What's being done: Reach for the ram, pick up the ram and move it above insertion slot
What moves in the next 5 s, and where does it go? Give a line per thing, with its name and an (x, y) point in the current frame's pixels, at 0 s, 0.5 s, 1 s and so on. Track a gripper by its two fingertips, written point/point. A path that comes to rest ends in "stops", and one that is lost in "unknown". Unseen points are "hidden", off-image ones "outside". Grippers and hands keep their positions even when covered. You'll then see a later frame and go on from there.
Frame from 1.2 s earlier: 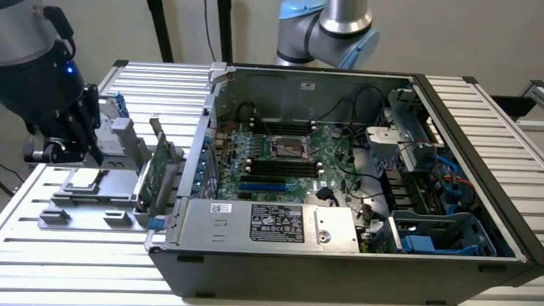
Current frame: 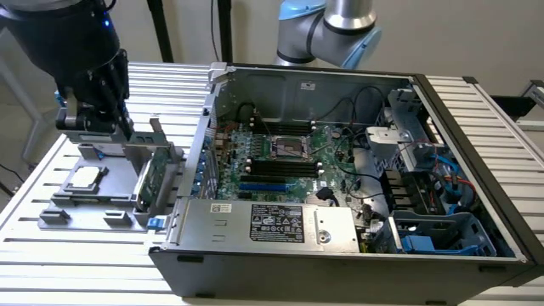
green RAM stick: (116, 137) (132, 133) (148, 129) (166, 128) (183, 127) (201, 127) (219, 126) (235, 125) (245, 119) (255, 113) (265, 107)
gripper: (127, 138)/(126, 141) (143, 131)/(142, 134) (161, 129)/(160, 131) (179, 127)/(178, 130) (197, 127)/(196, 129) (215, 127)/(214, 129) (232, 127)/(232, 129) (249, 126)/(249, 128) (263, 121)/(263, 123) (272, 115)/(272, 117) (278, 109)/(279, 111)

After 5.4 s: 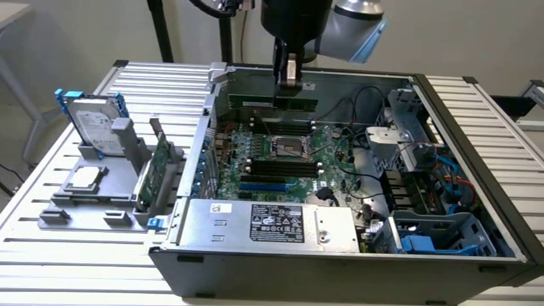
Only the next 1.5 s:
green RAM stick: (273, 103) (276, 100) (279, 97) (282, 94)
gripper: (283, 104)/(284, 106) (289, 100)/(289, 102) (292, 96)/(292, 98) (293, 95)/(293, 96)

